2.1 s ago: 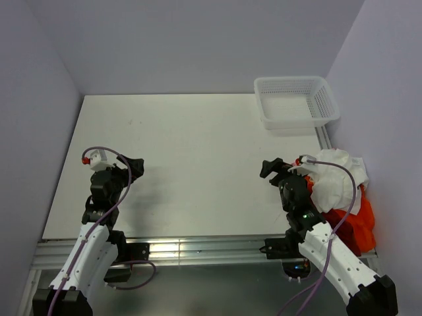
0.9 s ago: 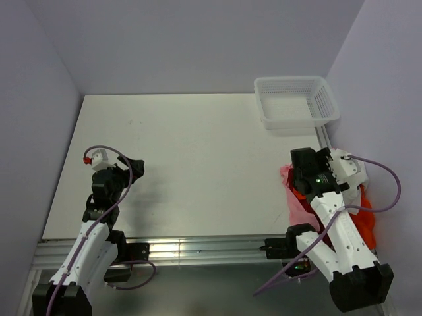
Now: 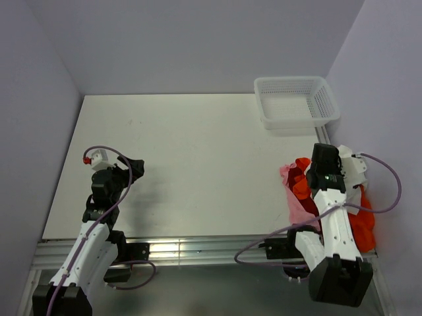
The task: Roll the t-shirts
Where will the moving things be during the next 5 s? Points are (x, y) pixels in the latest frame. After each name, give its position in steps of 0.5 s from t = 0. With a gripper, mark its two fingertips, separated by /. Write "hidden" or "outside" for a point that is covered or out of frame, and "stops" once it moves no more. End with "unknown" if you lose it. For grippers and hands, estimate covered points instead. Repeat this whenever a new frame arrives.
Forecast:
white t-shirt: (338, 178) (287, 146) (201, 141) (199, 192) (199, 192) (199, 192) (199, 193) (200, 196) (204, 193) stops
robot's left gripper: (127, 170)/(141, 161) (126, 169)/(141, 160) (126, 169)/(141, 160) (126, 169)/(141, 160) (130, 169)/(144, 160) (130, 169)/(144, 160) (130, 169)/(145, 160) (133, 167)/(148, 161) (146, 169)/(161, 165) stops
robot's right gripper: (326, 172)/(326, 172) (279, 96)/(279, 96) (238, 104)/(239, 104) (229, 159)/(242, 160) (198, 174)/(213, 172) (194, 179)/(199, 178) (188, 188)/(188, 188) (241, 182)/(241, 182) (273, 142)/(274, 143) (252, 166)/(262, 171) (230, 207)/(238, 212)

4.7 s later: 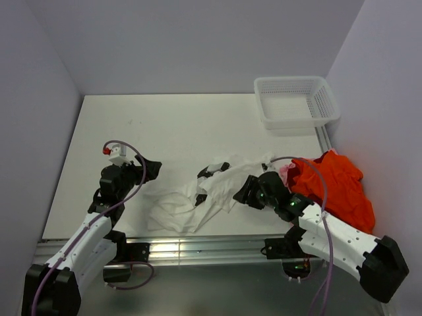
white t-shirt: (206, 192) (206, 192) (206, 192) (206, 192) (218, 183) (236, 173) (240, 172) stops
robot's left gripper: (145, 167)/(160, 163) (145, 166)/(160, 162) (145, 166)/(159, 162) (145, 166)/(159, 162) (156, 167)/(171, 165) (170, 169)/(184, 172) (191, 176)/(205, 182) (182, 181)/(196, 183) (184, 201)/(196, 200) (189, 206)/(197, 203) (195, 193)/(195, 193)
robot's right gripper: (234, 196)/(243, 199) (229, 207)/(237, 213) (224, 206)/(230, 211) (227, 207)/(227, 207) (257, 138)/(257, 138) (309, 118)/(309, 118) (309, 134)/(309, 134) (311, 139)/(311, 139) (311, 153)/(311, 153) stops

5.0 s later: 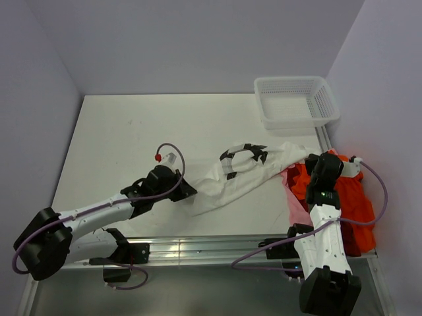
white t-shirt: (241, 173) (237, 160) (202, 132) (224, 168) (202, 133) (195, 84) (207, 147) (193, 104) (185, 62) (185, 123) (198, 169)
robot's left gripper: (196, 190)/(196, 190) (165, 148)/(165, 148) (88, 99)/(88, 99) (90, 103)/(90, 103) (73, 80)/(73, 80) (45, 66)/(45, 66) (46, 58)/(46, 58) (70, 47)/(70, 47) (74, 57)/(74, 57) (108, 137)/(108, 137) (117, 166)/(117, 166)
robot's right gripper: (312, 155)/(312, 155) (320, 133)/(320, 133) (330, 87)/(330, 87) (332, 88)/(332, 88) (296, 40)/(296, 40) (321, 22)/(321, 22) (334, 20)/(334, 20) outside outside (260, 110)/(260, 110) (265, 165)/(265, 165)

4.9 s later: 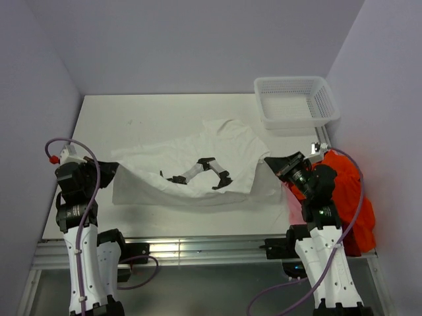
white t-shirt: (198, 169) (198, 169) (198, 170) (197, 166) (190, 139) (199, 185) (198, 215) (191, 198) (191, 185) (194, 161) (194, 159)
robot's left gripper: (116, 163)/(116, 163) (111, 173)/(111, 173) (119, 174)/(119, 174) (127, 174)/(127, 174) (64, 117)/(64, 117) outside (89, 131)/(89, 131) (102, 139)/(102, 139) (111, 122)/(111, 122) (107, 109)/(115, 92) (101, 127)/(111, 109)
robot's right gripper: (266, 158)/(266, 158) (266, 181)/(266, 181) (265, 181)/(265, 181) (258, 181)/(258, 181) (308, 131)/(308, 131) (412, 190)/(412, 190) (273, 114)/(273, 114) (250, 119)/(250, 119) (235, 92)/(235, 92) (224, 63)/(233, 71) (243, 98)/(249, 102)

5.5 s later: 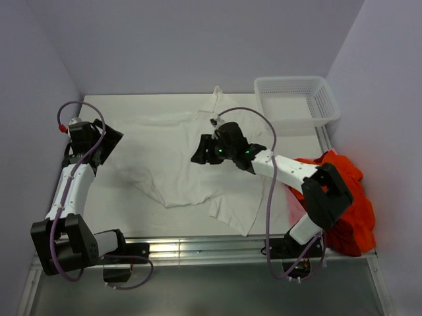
white t-shirt: (194, 159) (194, 159) (194, 159) (194, 159) (191, 163) (189, 164) (189, 164) (189, 164) (189, 163) (188, 160) (186, 156)
robot's left gripper: (109, 151)/(121, 134) (106, 154)/(118, 137) (99, 157)/(114, 141) (98, 157)/(113, 141) (97, 157)/(112, 141) (98, 157)/(113, 142) (120, 172)/(130, 156) (129, 171)/(139, 156) (128, 161)/(138, 146) (124, 159)/(134, 143) (121, 153)/(130, 138)
robot's right gripper: (191, 160)/(200, 159) (152, 171)/(161, 169) (144, 175)/(151, 173) (147, 178)/(147, 178) (130, 211)/(130, 211) (128, 220)/(134, 214) (187, 177)/(193, 176) (245, 173)/(245, 173) (257, 175)/(257, 175) (262, 175)/(262, 175) (260, 166)/(260, 166)

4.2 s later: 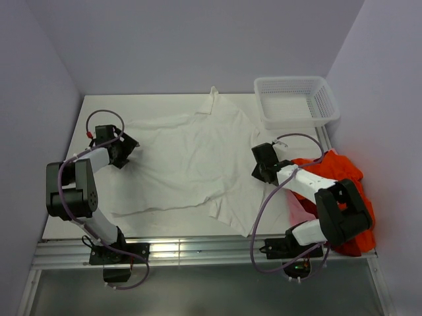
white t-shirt: (189, 162) (187, 158) (186, 154) stops
robot's left gripper: (127, 160)/(137, 146) (122, 157)/(132, 142) (120, 146)/(130, 131) (115, 139)/(127, 122) (113, 164)/(124, 146) (105, 177)/(114, 157) (105, 185)/(112, 165) (101, 189)/(109, 169) (102, 195)/(108, 176) (106, 193)/(108, 181) (104, 197)/(107, 186)
robot's right gripper: (259, 174)/(259, 174) (261, 172)/(261, 172) (259, 162)/(259, 162) (257, 149)/(260, 151) (247, 183)/(256, 187) (238, 207)/(247, 211) (233, 221)/(242, 225) (233, 219)/(233, 219) (237, 206)/(237, 206) (234, 201)/(234, 201) (232, 198)/(232, 198)

